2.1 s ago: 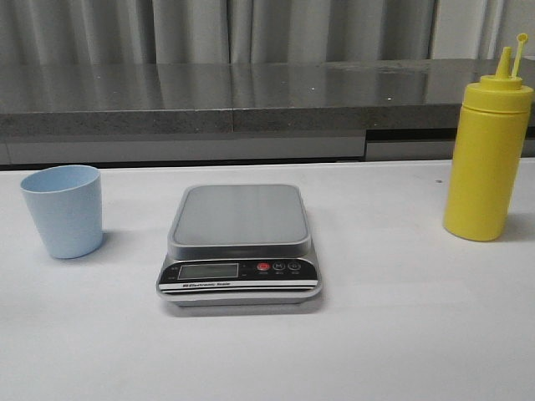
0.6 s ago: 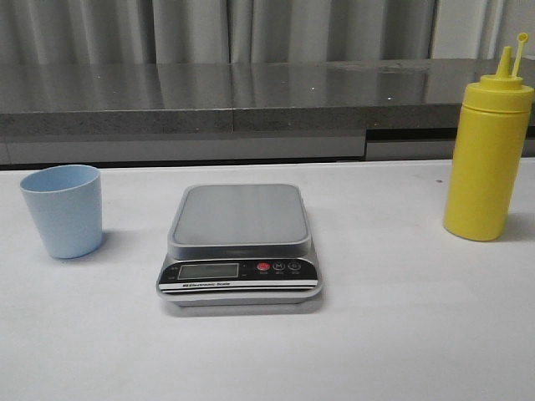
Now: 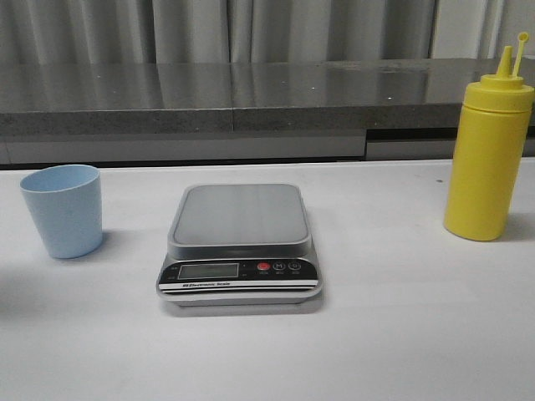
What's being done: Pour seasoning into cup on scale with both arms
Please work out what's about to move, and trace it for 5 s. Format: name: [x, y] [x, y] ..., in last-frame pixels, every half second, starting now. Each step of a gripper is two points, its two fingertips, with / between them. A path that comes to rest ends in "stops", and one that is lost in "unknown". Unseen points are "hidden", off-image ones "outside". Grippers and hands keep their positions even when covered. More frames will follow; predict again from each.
light blue cup: [64, 211] [64, 211] [72, 188] [81, 165] [89, 142] [184, 161] [242, 174] stops
robot's left gripper: outside outside/[34, 169] [3, 223]/[50, 223] [33, 220]/[36, 220] [69, 150]/[72, 150] [195, 132]/[197, 132] [227, 175]/[231, 176] [219, 137]/[252, 140] [217, 60]/[218, 60] [72, 36]/[72, 36] outside

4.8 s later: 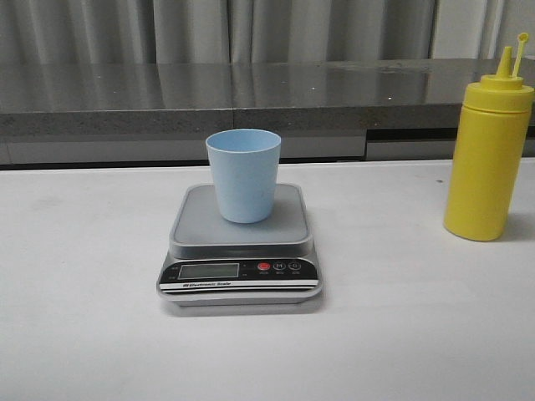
yellow squeeze bottle: [488, 155] [488, 155] [488, 155] [488, 155] [488, 155] [488, 155] [488, 155] [488, 155] [490, 154] [491, 148] [486, 129]
robot's right gripper: outside outside outside outside outside outside [503, 203]/outside [484, 204]/outside [488, 206]/[533, 209] [486, 200]/[530, 203] [483, 185]/[527, 179]

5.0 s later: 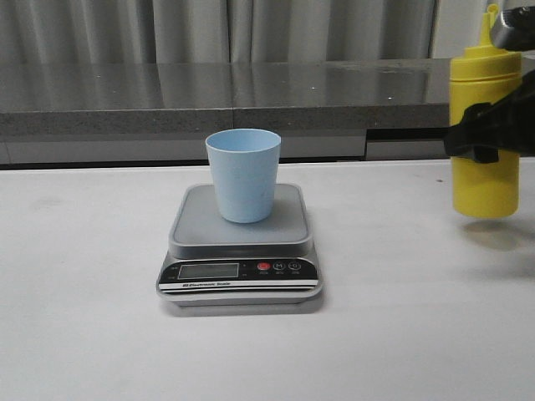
yellow squeeze bottle: [486, 129] [449, 93] [429, 77] [413, 65] [393, 68] [357, 67] [362, 62] [422, 25] [499, 35] [531, 78] [517, 133]
robot's right gripper: [483, 185]/[527, 179] [452, 157]/[490, 133] [437, 144]/[456, 100] [436, 120]/[438, 68] [423, 130]/[410, 80] [391, 119]/[372, 72] [394, 116]/[378, 67] [390, 93]/[420, 49] [526, 92]/outside outside [516, 187]/outside

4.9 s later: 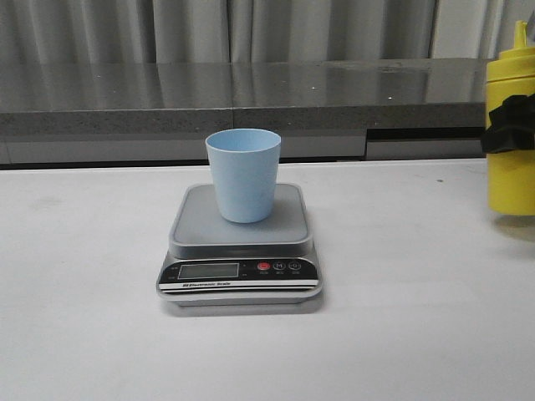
yellow squeeze bottle: [519, 129] [509, 146] [514, 153] [515, 161] stops
robot's right gripper: [522, 182]/outside [508, 197]/outside [510, 205]/outside [522, 219]/outside outside outside outside outside outside outside outside

